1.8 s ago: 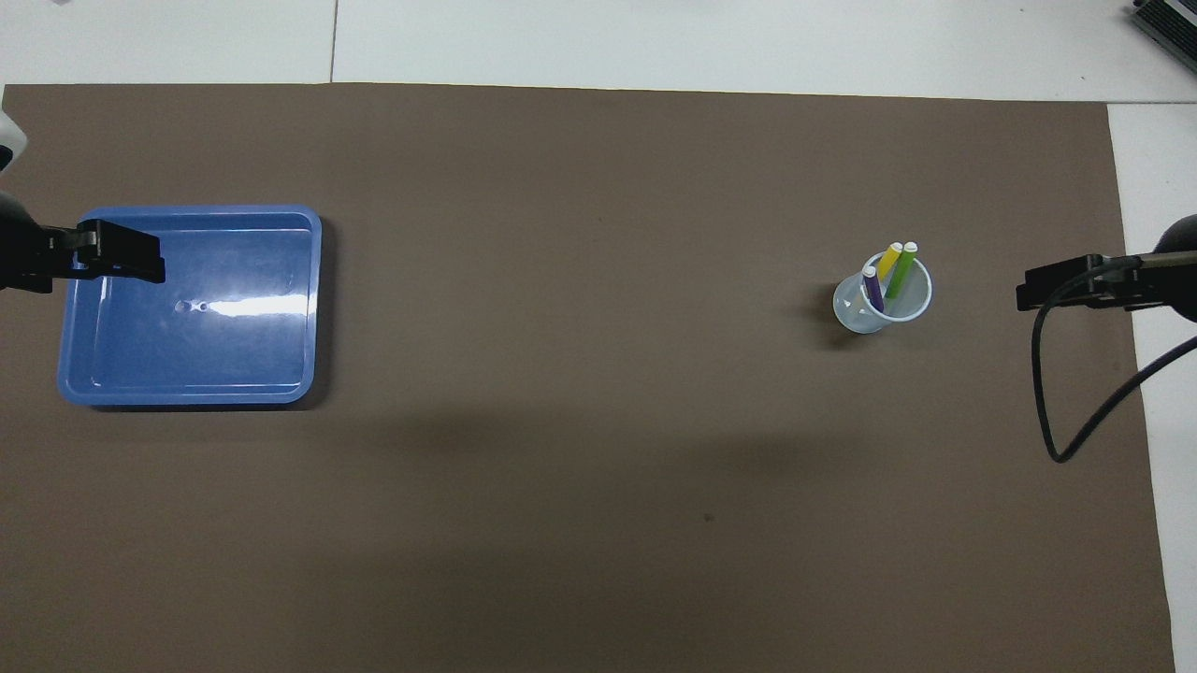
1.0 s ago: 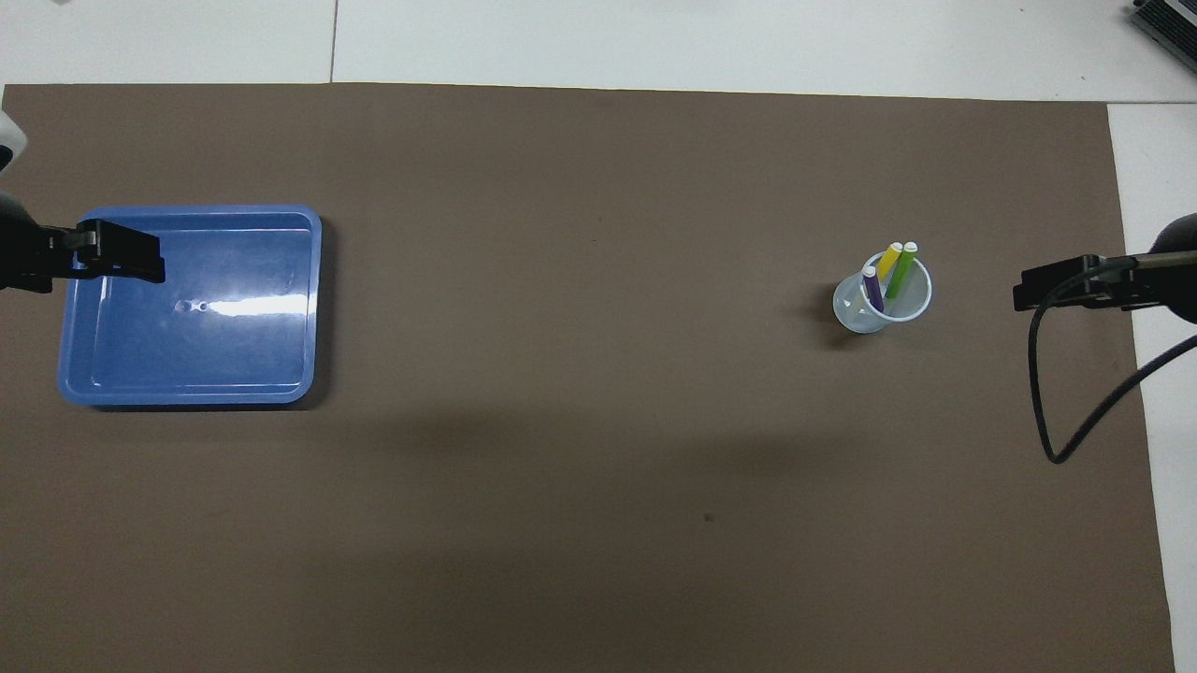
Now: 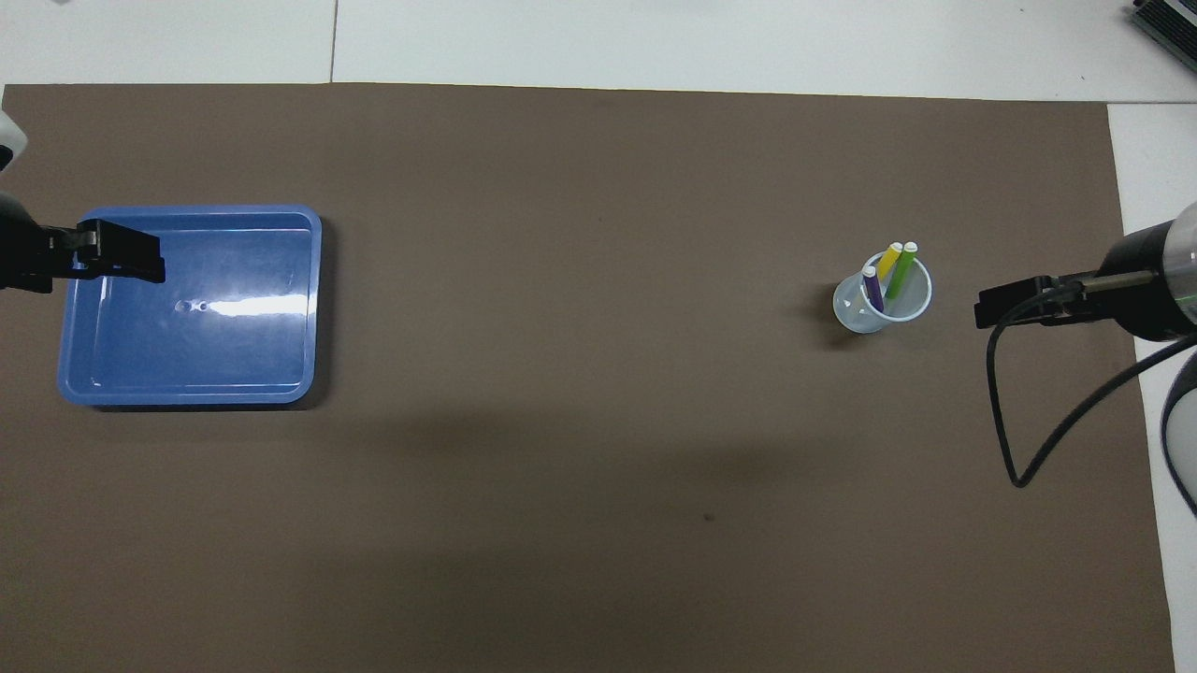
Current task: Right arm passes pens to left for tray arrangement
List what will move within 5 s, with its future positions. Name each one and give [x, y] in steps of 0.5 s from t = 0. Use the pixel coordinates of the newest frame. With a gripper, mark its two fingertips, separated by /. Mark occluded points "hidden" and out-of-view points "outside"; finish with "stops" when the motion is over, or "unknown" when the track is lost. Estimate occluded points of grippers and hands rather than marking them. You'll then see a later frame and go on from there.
robot's right gripper: [1082, 310]/[982, 316] [1077, 313]/[978, 319] [1090, 328]/[990, 333] [1103, 331]/[1002, 335] [1102, 330]/[1003, 337] [1121, 331]/[1022, 343] [1133, 342]/[1035, 353] [1105, 314]/[1011, 325] [1062, 292]/[977, 302] [1016, 286]/[939, 297] [1001, 265]/[933, 299]

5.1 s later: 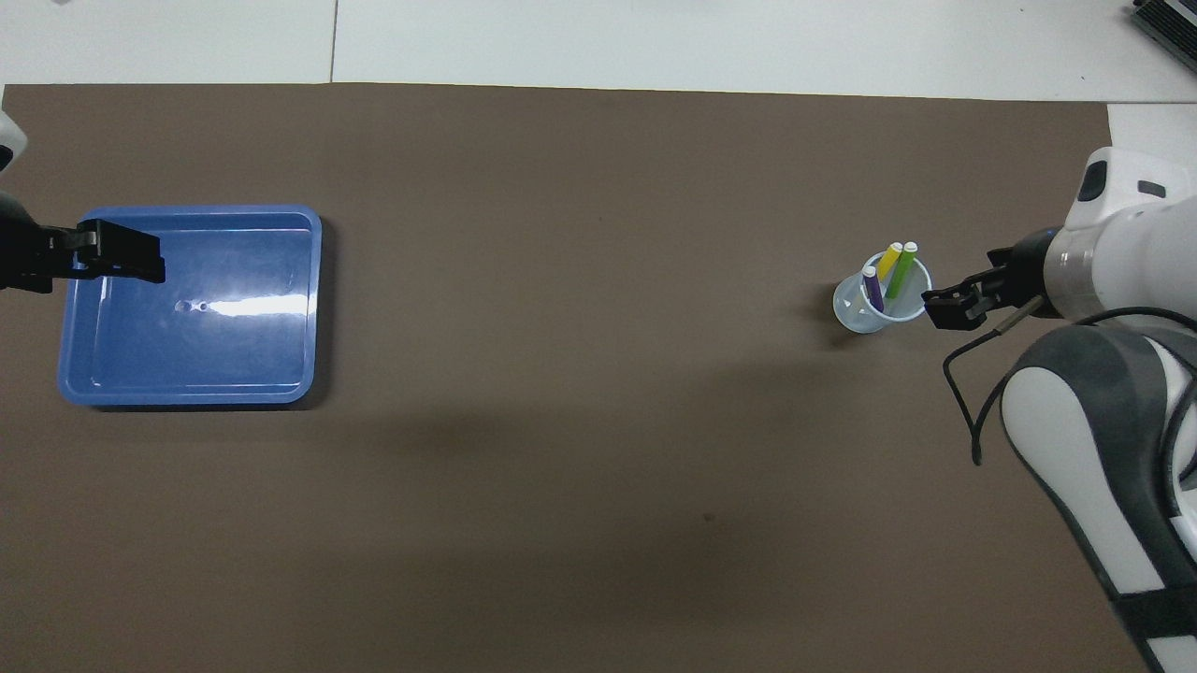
robot's right gripper: [989, 260]/[927, 299] [878, 228]/[850, 273] [881, 226]/[859, 259] [896, 244]/[862, 275] [867, 242]/[832, 269] [869, 249]/[837, 272] [877, 250]/[847, 269] [875, 255]/[849, 270] [873, 260]/[850, 274] [869, 265]/[854, 274] [879, 261]/[868, 268]

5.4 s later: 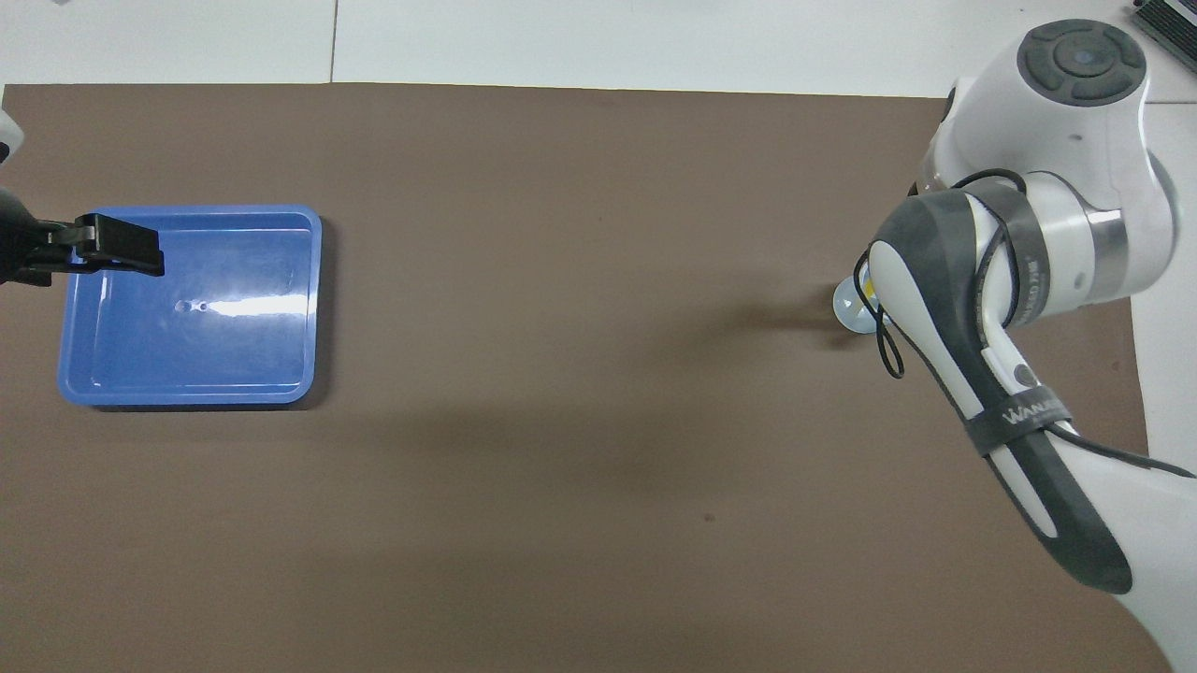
purple pen: hidden [890, 241] [780, 214] [620, 194] [508, 191] [450, 184] [430, 173] [418, 173] [399, 185] [376, 204] [367, 213]
robot's left gripper: [151, 262]/[43, 272] [155, 267]/[48, 277] [156, 270]/[50, 281] [196, 308]/[99, 351] [242, 303]/[171, 382] [275, 240]/[253, 337] [299, 185]/[310, 280] [385, 179]/[402, 268] [373, 184]/[391, 267] [376, 179]/[393, 247] [368, 197]/[373, 217]
robot's right gripper: [912, 246]/[900, 253] [942, 205]/[928, 212] [837, 182]/[822, 180] [652, 158]/[643, 144] [550, 184]/[546, 167] [507, 185]/[507, 167] [483, 180]/[485, 163] [467, 185]/[470, 168] [448, 198]/[451, 181] [424, 216]/[426, 199] [419, 222]/[421, 205]

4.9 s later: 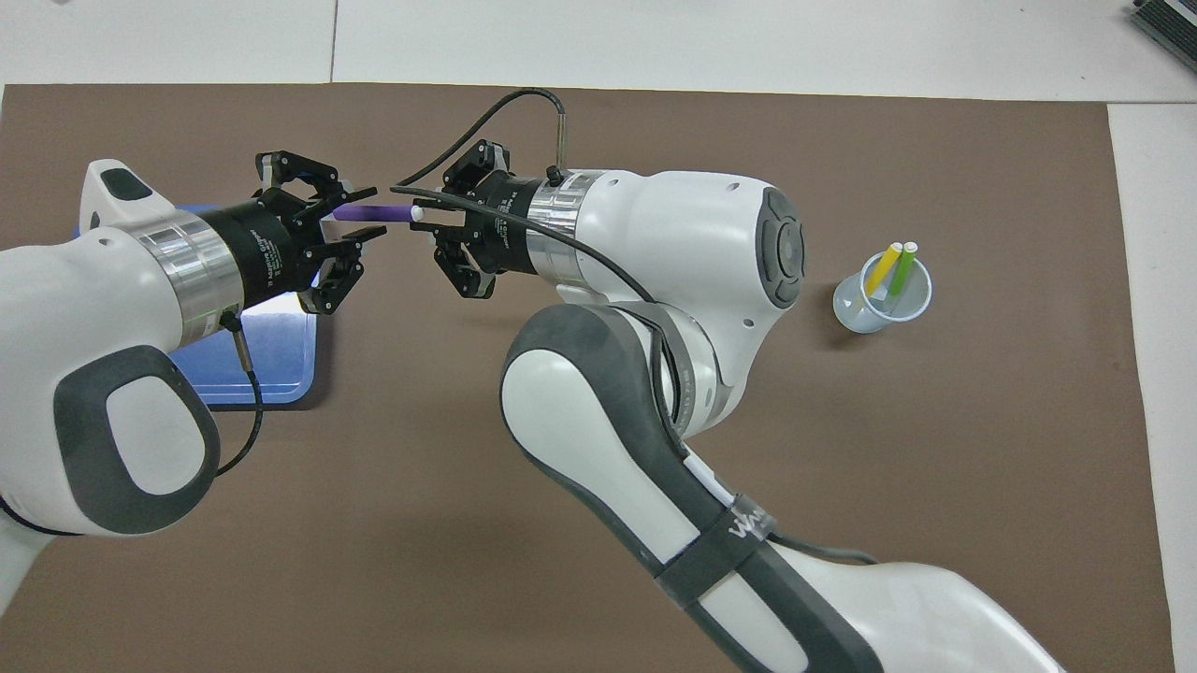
purple pen: [367, 213] [367, 213] [360, 215] [328, 230] [282, 264] [224, 291] [220, 300] [239, 295] [253, 294] [261, 293] [265, 293]
robot's left gripper: [364, 185]/[375, 227] [368, 199]/[372, 216] [367, 198]/[371, 215] [325, 220]/[325, 237] [290, 258]/[283, 270] [220, 298]/[208, 302] [224, 309]/[211, 310] [232, 302]/[219, 304] [254, 296]/[242, 297] [258, 290]/[247, 291] [269, 297]/[258, 298]
robot's right gripper: [418, 223]/[420, 207] [419, 223]/[420, 206] [419, 225]/[421, 205] [427, 252]/[430, 195] [486, 316]/[466, 265] [633, 344]/[595, 308] [805, 333]/[758, 314] [937, 309]/[893, 320] [973, 248]/[948, 287] [952, 217]/[943, 264] [914, 209]/[912, 254]

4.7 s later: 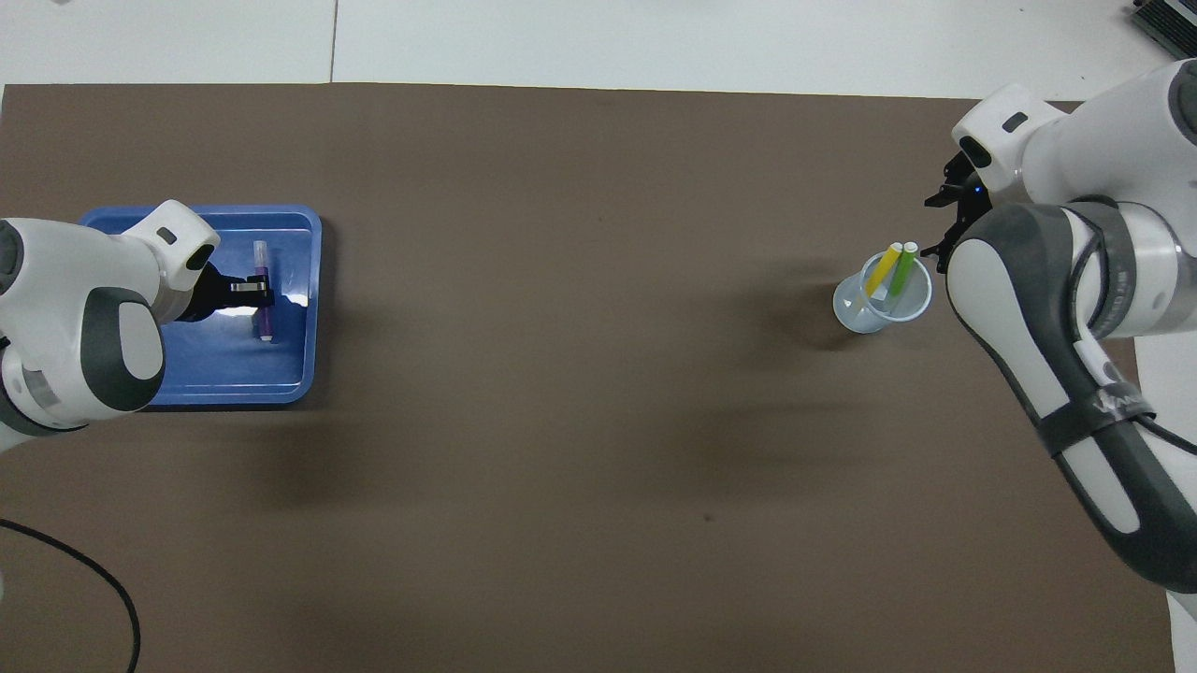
green pen: [898, 279] [898, 279] [898, 279] [898, 279] [898, 279] [897, 280] [890, 279] [889, 278] [897, 276] [927, 263] [941, 249]
robot's left gripper: [267, 295]/[255, 296] [269, 297]/[258, 298] [288, 296]/[231, 303] [288, 294]/[227, 302] [284, 290]/[224, 298] [279, 284]/[218, 292] [264, 253]/[201, 266] [289, 262]/[232, 296] [318, 261]/[261, 298] [321, 275]/[264, 312] [361, 290]/[311, 342]
robot's right gripper: [930, 205]/[927, 252] [900, 219]/[900, 263] [894, 231]/[895, 274] [900, 237]/[901, 277] [901, 242]/[902, 277] [902, 249]/[903, 273] [903, 255]/[903, 269] [900, 255]/[901, 269] [910, 253]/[910, 268] [949, 244]/[945, 259] [982, 231]/[972, 245]

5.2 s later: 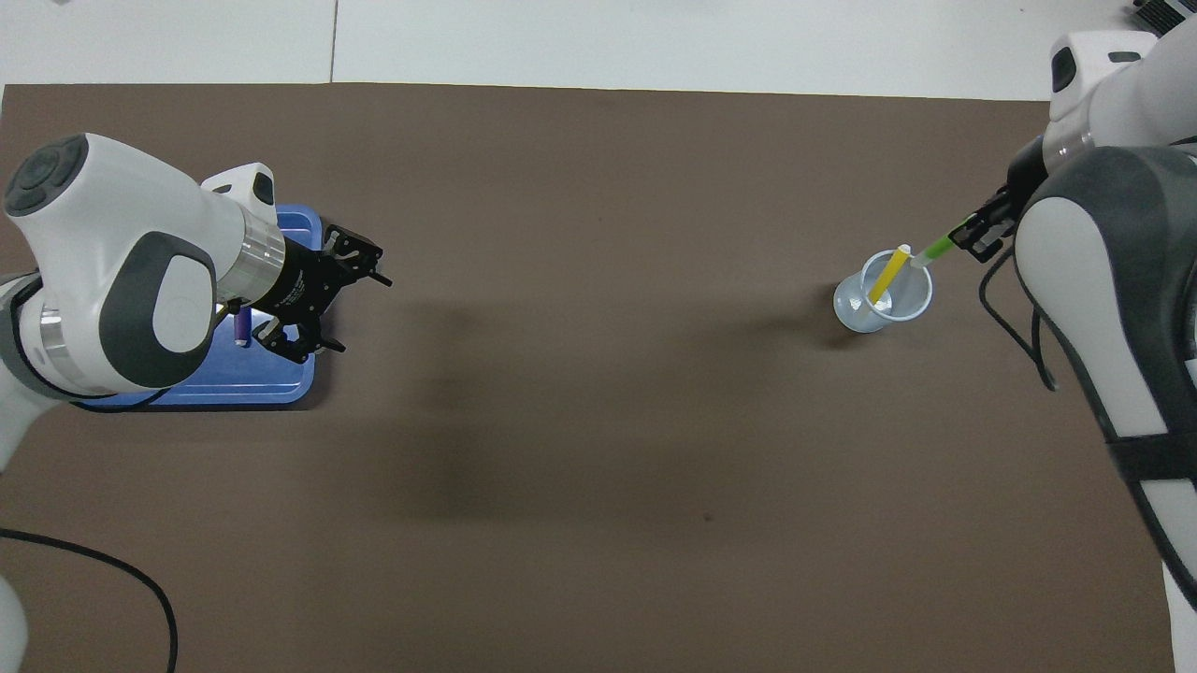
green pen: [943, 245] [790, 243] [657, 232] [569, 232] [532, 240] [526, 244] [524, 246] [519, 249] [513, 253] [508, 259] [469, 282]
robot's left gripper: [381, 281]/[338, 341] [418, 266]/[395, 339] [443, 244]/[436, 321] [479, 214]/[481, 295] [533, 212]/[539, 290] [498, 207]/[500, 278] [519, 221]/[517, 282] [517, 238]/[517, 257] [516, 239]/[516, 255] [513, 245]/[512, 261] [462, 270]/[456, 283]
robot's right gripper: [969, 227]/[957, 238] [826, 239]/[811, 239] [672, 228]/[658, 219] [585, 232]/[573, 219] [546, 248]/[535, 235] [542, 251]/[530, 238] [543, 252]/[531, 239] [541, 256]/[529, 242] [540, 256]/[528, 243] [566, 275]/[517, 220] [635, 296]/[561, 256]

